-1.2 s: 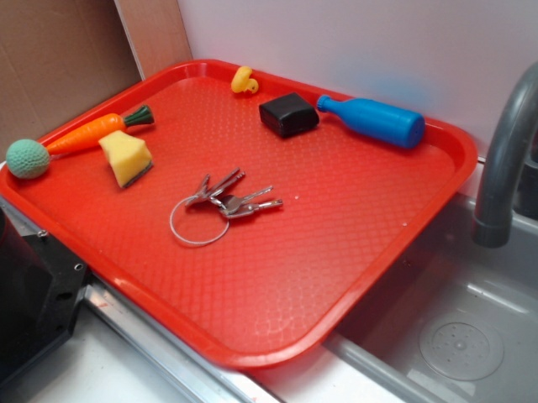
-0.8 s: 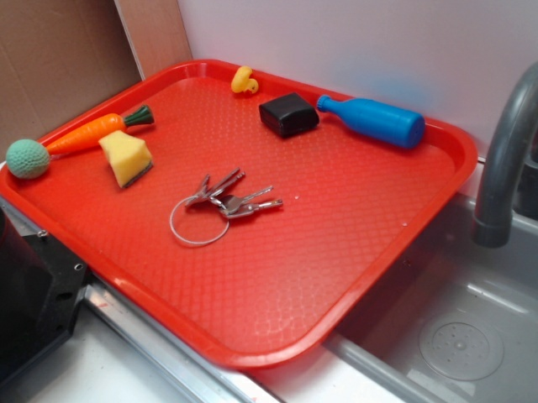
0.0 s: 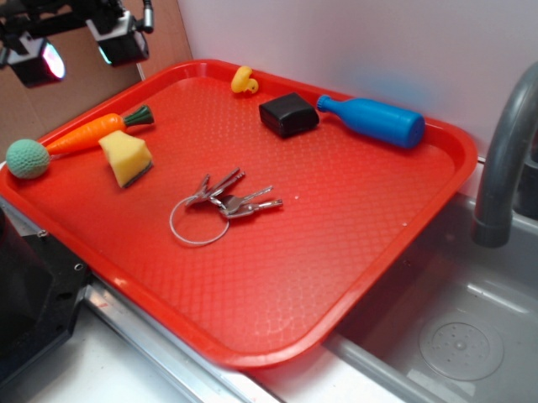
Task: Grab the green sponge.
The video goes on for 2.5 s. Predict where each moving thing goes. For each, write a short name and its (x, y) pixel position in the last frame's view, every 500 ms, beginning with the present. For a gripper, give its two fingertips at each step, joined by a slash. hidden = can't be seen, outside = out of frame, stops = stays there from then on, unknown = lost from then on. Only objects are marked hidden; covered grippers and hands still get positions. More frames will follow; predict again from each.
yellow sponge with green scouring pad: (127, 158) (128, 158) (131, 157) (111, 133) (89, 44) (108, 7)
robot's right gripper: (61, 84)/(128, 68) (93, 135)/(153, 115) (111, 177)/(163, 163) (108, 144)/(144, 138) (97, 44)/(129, 46) (138, 3)/(161, 13)

